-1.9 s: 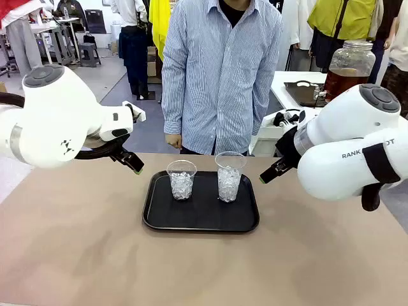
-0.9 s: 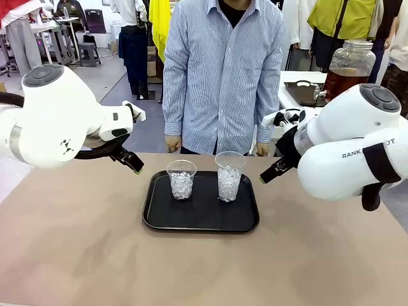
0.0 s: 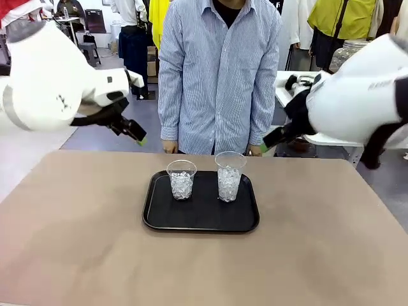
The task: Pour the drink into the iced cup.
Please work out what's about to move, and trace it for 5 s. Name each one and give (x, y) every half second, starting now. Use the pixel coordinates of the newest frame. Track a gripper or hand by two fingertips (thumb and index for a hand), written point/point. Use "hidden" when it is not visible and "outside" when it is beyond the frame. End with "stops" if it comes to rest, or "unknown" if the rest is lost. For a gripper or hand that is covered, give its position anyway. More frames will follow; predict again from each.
hand on the right: (249, 154)/(253, 156) (246, 154)/(251, 156) (247, 154)/(251, 156) (247, 154)/(251, 156) (248, 154)/(252, 156) (246, 154)/(250, 155) (245, 154)/(249, 155) (246, 154)/(249, 155) (264, 144)/(268, 147) (272, 101)/(273, 108) (248, 122)/(241, 137)
robot's left gripper: (143, 146)/(122, 135) (137, 122)/(116, 124) (134, 125)/(114, 133) (133, 126)/(113, 133) (126, 108)/(111, 126) (122, 112)/(113, 134) (121, 122)/(116, 147) stops
robot's right gripper: (284, 145)/(260, 153) (290, 131)/(271, 125) (290, 135)/(277, 122) (292, 136)/(277, 123) (291, 132)/(285, 106) (292, 135)/(291, 105) (289, 148)/(290, 119) stops

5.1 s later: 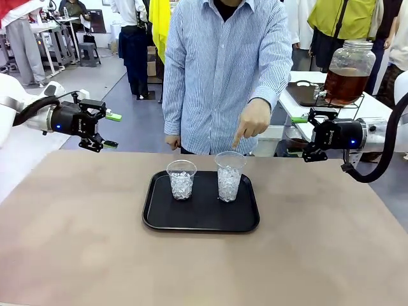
hand on the left: (178, 148)/(173, 149) (180, 145)/(177, 147) (179, 148)/(175, 149) (176, 150)/(172, 151) (172, 150)/(168, 151) stops
hand on the right: (242, 130)/(233, 147) (237, 131)/(231, 150) (238, 131)/(232, 150) (240, 128)/(234, 148) (241, 123)/(236, 143) (242, 117)/(238, 140) (242, 114)/(241, 139) (245, 114)/(243, 138) (246, 115)/(244, 139) stops
robot's right gripper: (287, 151)/(290, 121) (287, 151)/(290, 121) (287, 151)/(290, 121) (287, 150)/(291, 121) (287, 144)/(292, 128) (285, 148)/(293, 139) (285, 146)/(293, 140) (277, 148)/(285, 161) (271, 156)/(276, 172) (269, 158)/(274, 174) (267, 156)/(270, 173)

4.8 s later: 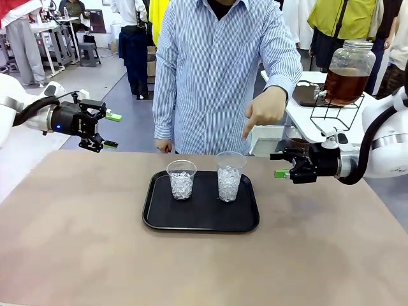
tall clear plastic cup with ice: (229, 177) (229, 177) (229, 177) (229, 177) (229, 177) (229, 177) (229, 177) (228, 177) (235, 153) (240, 132) (240, 127)
hand on the right: (247, 116)/(244, 138) (246, 119)/(241, 141) (245, 125)/(241, 145) (248, 141)/(248, 150) (249, 153)/(252, 155) (248, 154)/(252, 156) (248, 154)/(251, 156) (247, 154)/(251, 156) (247, 154)/(251, 156) (248, 154)/(252, 156) (248, 147)/(252, 149)
robot's right gripper: (269, 158)/(273, 174) (259, 158)/(262, 175) (247, 165)/(250, 182) (240, 165)/(243, 182) (233, 166)/(237, 183) (227, 169)/(232, 184) (222, 172)/(227, 187) (221, 175)/(224, 185) (226, 161)/(230, 169) (232, 124)/(236, 131) (232, 124)/(236, 131)

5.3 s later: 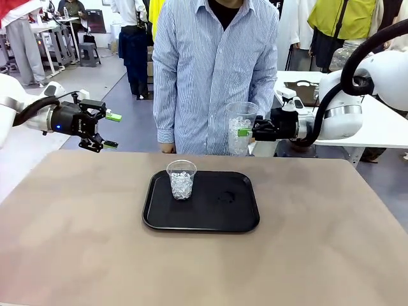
hand on the left: (174, 153)/(170, 154) (172, 152)/(169, 153) (175, 150)/(171, 151) (178, 147)/(174, 148) (180, 144)/(176, 146) (179, 144)/(175, 146) (177, 145)/(173, 147) (174, 147)/(170, 149) (172, 148)/(168, 150) (171, 149)/(167, 151) (170, 150)/(166, 152)
hand on the right: (250, 136)/(252, 140) (229, 108)/(258, 114) (225, 104)/(258, 112) (225, 107)/(256, 116) (226, 109)/(255, 119) (226, 109)/(255, 119) (226, 109)/(255, 119) (225, 106)/(253, 117) (223, 103)/(248, 115) (222, 105)/(247, 116) (221, 106)/(246, 118)
robot's right gripper: (232, 125)/(237, 132) (232, 125)/(237, 132) (232, 125)/(237, 132) (232, 124)/(237, 132) (232, 124)/(237, 132) (232, 124)/(237, 131) (232, 124)/(237, 131) (235, 124)/(241, 133) (250, 129)/(257, 139) (268, 148)/(275, 162) (278, 159)/(285, 175)

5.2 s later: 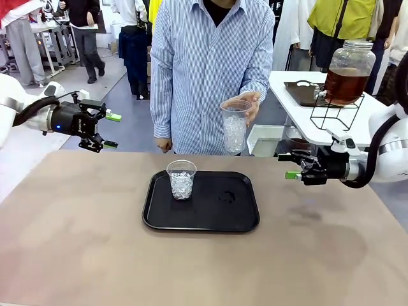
tall clear plastic cup with ice: (235, 126) (251, 117) (267, 108) (282, 107) (296, 112) (300, 111) (305, 110) stops
hand on the left: (170, 150)/(165, 152) (216, 132)/(213, 136) (261, 114)/(261, 119) (296, 99)/(296, 104) (317, 87)/(317, 92) (320, 84)/(320, 87) (322, 82)/(323, 81) (325, 80)/(326, 80) (328, 79)/(329, 80) stops
hand on the right: (221, 106)/(246, 119) (240, 101)/(264, 104) (258, 95)/(281, 90) outside outside outside (303, 105)/(310, 99) stops

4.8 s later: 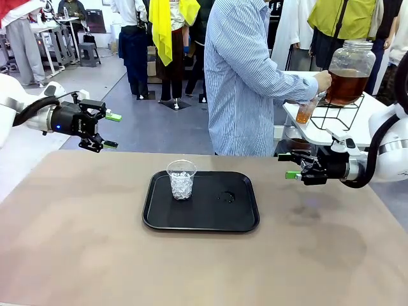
tall clear plastic cup with ice: (307, 108) (307, 108) (307, 108) (307, 108) (306, 108) (298, 103) (286, 96) (290, 71) (304, 73) (308, 77) (308, 78)
hand on the left: (330, 78)/(330, 81) (330, 78)/(330, 81) (330, 78)/(330, 81) (327, 78)/(328, 80) (323, 78)/(324, 81) (317, 88)/(318, 93) (310, 104)/(310, 111) (293, 124)/(292, 132) (278, 138)/(275, 146) (268, 146)/(263, 152) (260, 151)/(256, 156)
hand on the right: (303, 104)/(310, 99) (303, 104)/(310, 99) (303, 104)/(310, 99) (303, 104)/(310, 99) (304, 104)/(311, 98) (298, 98)/(303, 93) (288, 91)/(290, 85) (292, 69)/(292, 63) (308, 71)/(307, 65) (301, 77)/(302, 71) (284, 82)/(289, 76)

